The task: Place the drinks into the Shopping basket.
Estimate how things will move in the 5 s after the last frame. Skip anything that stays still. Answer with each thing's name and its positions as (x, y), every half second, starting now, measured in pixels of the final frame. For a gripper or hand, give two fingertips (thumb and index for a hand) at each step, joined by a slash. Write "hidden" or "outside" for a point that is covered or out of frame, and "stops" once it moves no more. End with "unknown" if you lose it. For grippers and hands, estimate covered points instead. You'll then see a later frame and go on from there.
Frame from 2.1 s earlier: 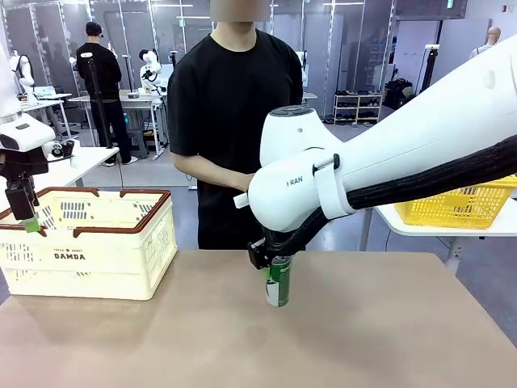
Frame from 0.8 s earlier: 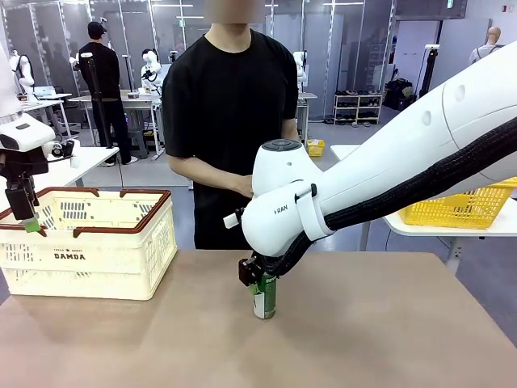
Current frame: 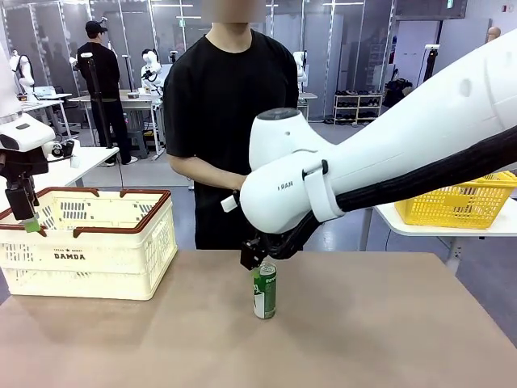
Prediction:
blue Pocari Sweat can: hidden (276, 180) (277, 180) (277, 181) (277, 182) (277, 183) (281, 238) (284, 282) stops
hand on the left: (269, 175)/(280, 180) (270, 175)/(280, 180) (270, 175)/(281, 180) (271, 175)/(281, 181) (271, 175)/(281, 183) (271, 176)/(281, 185) (272, 228)/(281, 244) (273, 269)/(281, 289) (284, 263)/(280, 272) (274, 227)/(277, 234) (265, 230)/(267, 238)
hand on the right: outside (296, 219)/(301, 227) (296, 219)/(301, 227) (296, 219)/(301, 227) (296, 219)/(301, 228) (296, 219)/(301, 228) (297, 216)/(302, 224) (297, 213)/(303, 221) (299, 210)/(305, 218) (322, 207)/(324, 214) (333, 210)/(336, 217)
robot's left gripper: (32, 230)/(34, 206) (32, 230)/(34, 206) (32, 230)/(34, 206) (32, 230)/(34, 206) (32, 230)/(34, 206) (100, 213)/(101, 189) (191, 211)/(195, 189) (238, 223)/(243, 200) (216, 222)/(225, 200) (150, 247)/(163, 221) (153, 252)/(164, 225)
robot's right gripper: (282, 256)/(254, 275) (324, 245)/(294, 264) (418, 258)/(383, 271) (450, 269)/(409, 275) stops

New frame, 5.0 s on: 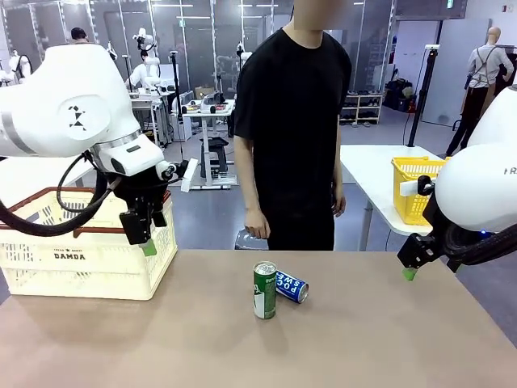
blue Pocari Sweat can: hidden hidden hidden (453, 147) (382, 163) (310, 173) (285, 174) hidden hidden hidden hidden
hand on the left: (265, 230)/(267, 238) (270, 228)/(271, 236) (258, 227)/(258, 235) (247, 229)/(246, 237) (247, 209)/(245, 218) (263, 181)/(268, 190) (269, 169)/(280, 176) (252, 172)/(263, 178) (245, 173)/(256, 179) stops
hand on the right: (333, 210)/(336, 217) (428, 146)/(443, 154) (446, 167)/(458, 174) (449, 155)/(464, 153) (379, 154)/(397, 155) (312, 159)/(325, 169) (287, 162)/(293, 173) (286, 187)/(289, 195) (287, 212)/(291, 221) stops
robot's left gripper: (153, 252)/(164, 225) (196, 234)/(208, 210) (246, 231)/(255, 208) (252, 231)/(261, 208) (254, 234)/(263, 211) (262, 256)/(274, 234) (265, 266)/(276, 245) (263, 277)/(274, 255) (262, 286)/(272, 265) (262, 293)/(270, 272) (261, 291)/(267, 276)

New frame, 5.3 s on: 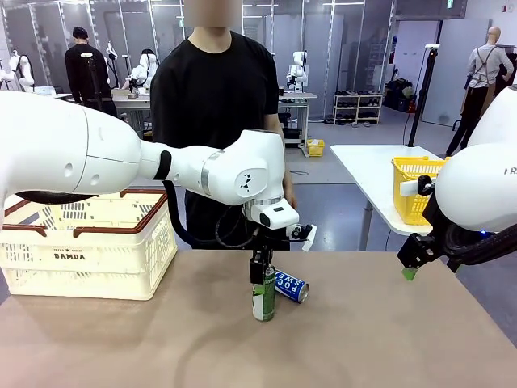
green soda can: (263, 293) (265, 294) (268, 263) (256, 216) (248, 203) (246, 203) (223, 192) (154, 183) (97, 179) (68, 187) (62, 188)
blue Pocari Sweat can: hidden hidden hidden (296, 171) (302, 172) (292, 172) (283, 172) (275, 172) (265, 173) (259, 175) (259, 175)
hand on the left: (244, 173)/(255, 179) (251, 172)/(263, 178) (269, 168)/(280, 175) (290, 165)/(300, 174) (295, 165)/(305, 175) (284, 165)/(293, 175) (275, 165)/(283, 173) (267, 166)/(275, 174) (258, 167)/(266, 175) (252, 168)/(260, 177) (252, 169)/(260, 177)
hand on the right: (286, 209)/(290, 218) (291, 209)/(295, 218) (302, 211)/(307, 219) (314, 212)/(317, 220) (325, 215)/(328, 224) (326, 220)/(328, 229) (319, 221)/(321, 229) (312, 220)/(314, 228) (304, 221)/(306, 228) (295, 220)/(298, 227) (290, 218)/(294, 225)
robot's left gripper: (263, 288)/(265, 282) (262, 290)/(267, 277) (268, 267)/(273, 254) (251, 210)/(256, 198) (246, 200)/(250, 188) (246, 202)/(251, 190) (228, 183)/(229, 172) (157, 178)/(154, 168) (101, 174)/(93, 166) (64, 182)/(53, 177) (65, 183)/(54, 178)

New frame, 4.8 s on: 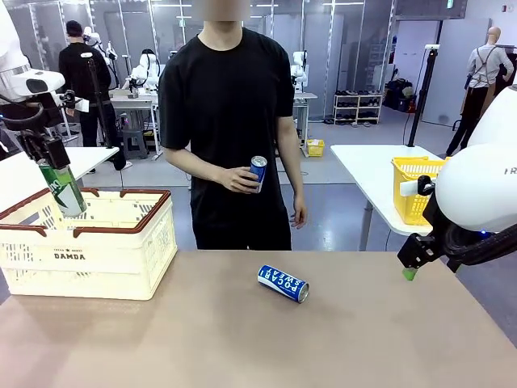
green soda can: (62, 188) (62, 189) (77, 194) (90, 207) (101, 225) (103, 238) (104, 248) (105, 253) (106, 257) stops
blue Pocari Sweat can: (257, 175) (263, 174) (276, 173) (287, 172) (298, 172) (304, 172) (301, 172) (292, 173) (283, 173) (273, 174) (266, 174)
hand on the left: (250, 169)/(258, 177) (255, 168)/(263, 176) (270, 166)/(278, 174) (282, 166)/(290, 174) (292, 166)/(301, 175) (297, 166)/(306, 175) (294, 165)/(303, 174) (285, 166)/(294, 175) (276, 167)/(285, 175) (267, 167)/(276, 175) (260, 167)/(268, 175)
hand on the right: (291, 219)/(294, 226) (290, 216)/(294, 223) (298, 214)/(302, 222) (306, 214)/(310, 222) (316, 216)/(319, 223) (322, 217)/(325, 225) (319, 217)/(322, 225) (313, 217)/(315, 224) (305, 216)/(308, 224) (297, 216)/(301, 224) (291, 215)/(294, 223)
robot's left gripper: (65, 182)/(54, 177) (66, 184)/(54, 179) (82, 188)/(68, 185) (96, 198)/(80, 197) (108, 219)/(93, 217) (111, 232)/(95, 231) (116, 242)/(99, 241) (115, 248)/(98, 246) (114, 253)/(98, 250) (118, 252)/(95, 249) (118, 246)/(92, 242)

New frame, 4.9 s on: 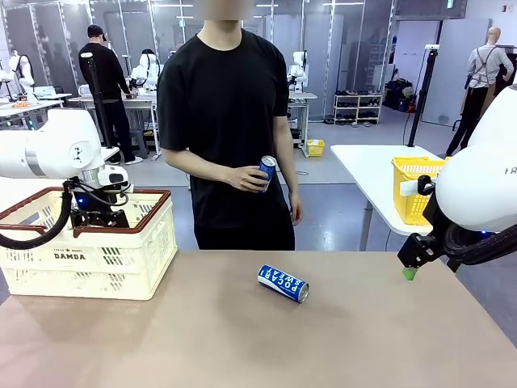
blue Pocari Sweat can: (266, 175) (267, 173) (277, 173) (291, 174) (305, 177) (316, 178) (322, 185) (330, 204) (338, 223) (348, 248) (359, 281)
hand on the left: (259, 167)/(268, 175) (261, 166)/(270, 174) (271, 166)/(280, 174) (284, 167)/(293, 176) (299, 169)/(307, 179) (311, 170)/(318, 180) (317, 177)/(323, 186) (325, 195)/(332, 207) (333, 213)/(340, 228) (345, 237)/(351, 255) (359, 264)/(363, 282)
hand on the right: (291, 216)/(295, 223) (289, 213)/(293, 220) (296, 212)/(300, 219) (305, 211)/(309, 219) (317, 212)/(320, 220) (327, 213)/(329, 221) (326, 213)/(329, 220) (326, 211)/(328, 219) (325, 210)/(328, 217) (324, 208)/(327, 215) (322, 205)/(325, 212)
robot's left gripper: (118, 246)/(92, 242) (117, 246)/(91, 242) (117, 246)/(91, 242) (116, 226)/(90, 219) (104, 197)/(80, 187) (79, 233)/(68, 214) (53, 275)/(52, 252) (91, 252)/(94, 229) (172, 230)/(180, 210) (210, 248)/(221, 232) (204, 244)/(215, 228)

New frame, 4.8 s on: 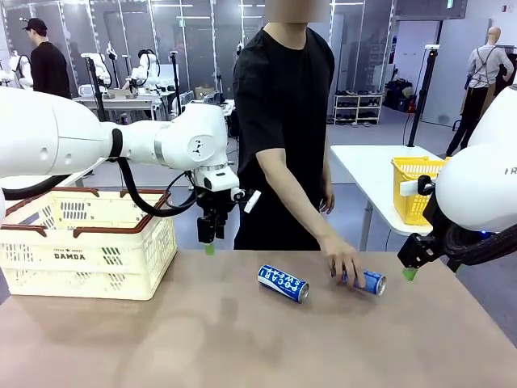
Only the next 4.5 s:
hand on the left: (358, 266)/(363, 286) (361, 260)/(363, 276) (275, 231)/(278, 238) (265, 235)/(264, 243) (255, 234)/(252, 241) (223, 231)/(219, 238) (211, 231)/(207, 237) (199, 230)/(195, 236) (196, 229)/(193, 236) (201, 230)/(198, 238)
hand on the right: (321, 205)/(323, 213) (325, 205)/(328, 212) (331, 210)/(334, 217) (331, 212)/(334, 219) (326, 215)/(329, 222) (310, 219)/(312, 226) (294, 216)/(296, 224) (283, 214)/(286, 222) stops
robot's left gripper: (211, 252)/(222, 237) (182, 241)/(196, 225) (169, 250)/(184, 232) (172, 251)/(187, 233) (200, 244)/(217, 224) (254, 246)/(277, 230) (265, 257)/(287, 243) (264, 253)/(284, 239) (263, 255)/(283, 241) (267, 266)/(287, 251)

